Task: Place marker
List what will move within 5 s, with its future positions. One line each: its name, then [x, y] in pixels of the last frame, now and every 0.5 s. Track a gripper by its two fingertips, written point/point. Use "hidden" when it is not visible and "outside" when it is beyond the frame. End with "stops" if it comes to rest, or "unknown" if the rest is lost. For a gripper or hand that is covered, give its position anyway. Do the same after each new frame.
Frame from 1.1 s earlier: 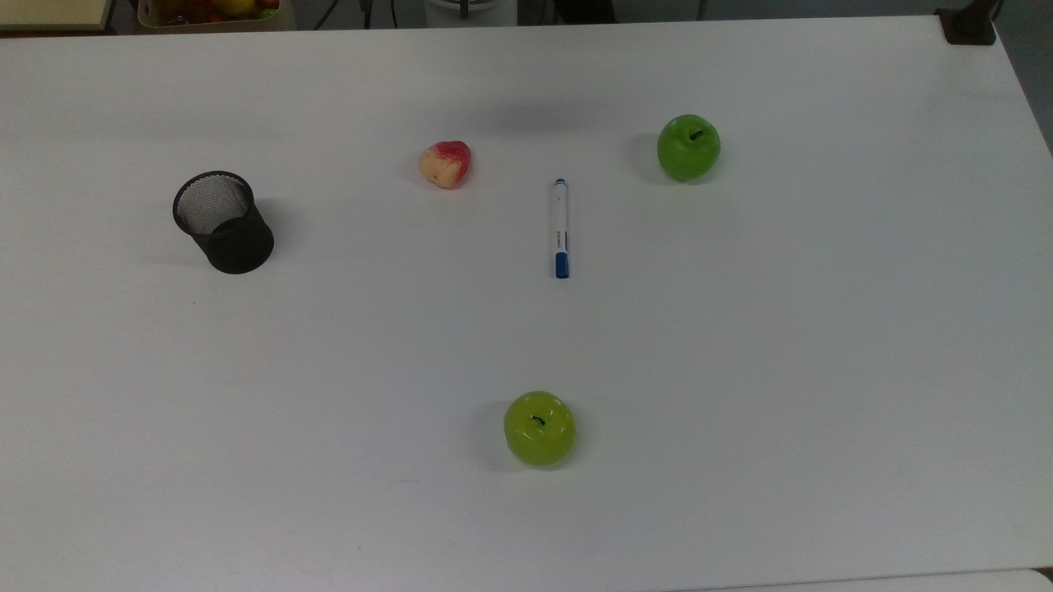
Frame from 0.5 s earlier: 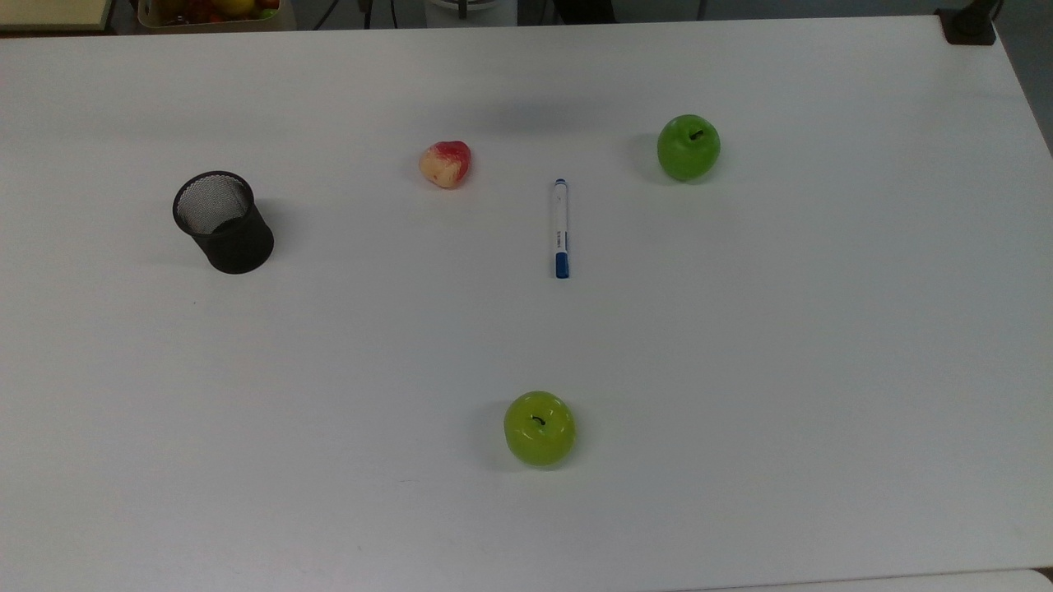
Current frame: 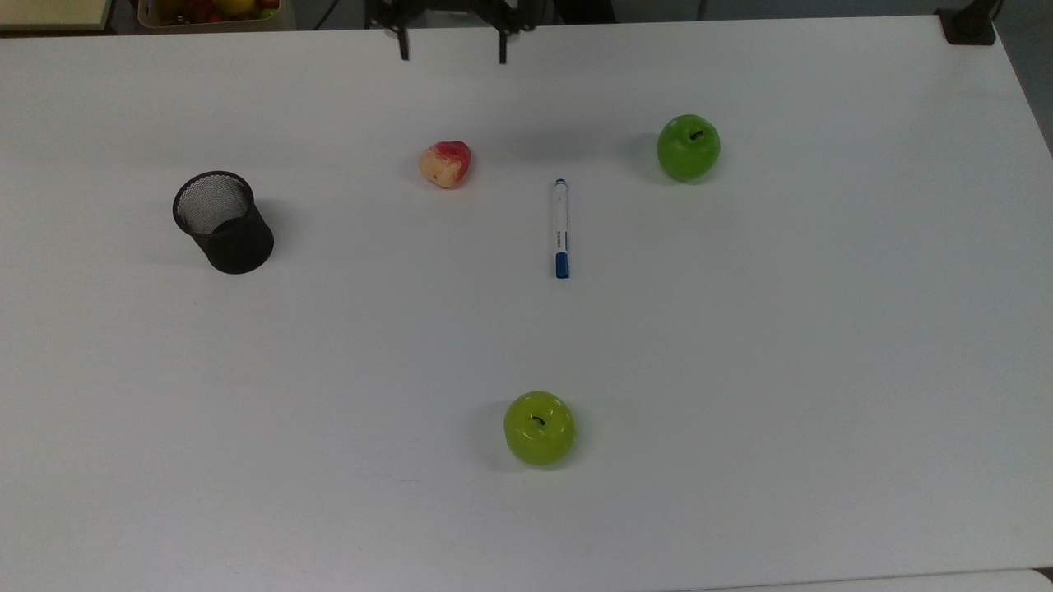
white marker with blue cap: [561, 229] [561, 229] [561, 229] [561, 229] [561, 229] [561, 229] [561, 229] [561, 228] [560, 223] [542, 172] [462, 139]
gripper: [413, 57]/[501, 59] [509, 147]/[591, 151] [528, 220]/[602, 222] [534, 241]/[604, 242] [536, 261]/[601, 262] [545, 270]/[592, 271] [558, 272]/[580, 273] [562, 272]/[575, 273] [561, 270]/[574, 271] [539, 215]/[554, 217] [472, 177]/[487, 180]

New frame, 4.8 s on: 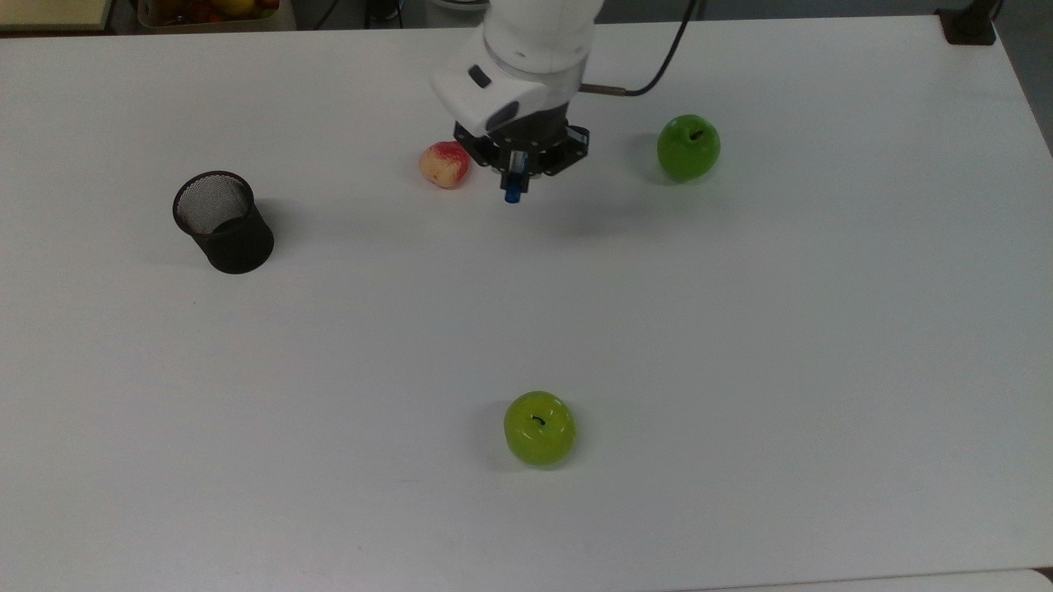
white marker with blue cap: [520, 146] [381, 128] [251, 126] [179, 168] [168, 211] [187, 227] [196, 229] [218, 222] stops
gripper: [513, 188]/[529, 190] [369, 167]/[385, 170] [219, 160]/[234, 164] [148, 201]/[163, 206] [129, 243]/[144, 248] [157, 259]/[171, 263] [165, 260]/[183, 265] [141, 245]/[214, 266] [155, 247]/[234, 268] [289, 214]/[375, 226] [412, 92]/[498, 94]

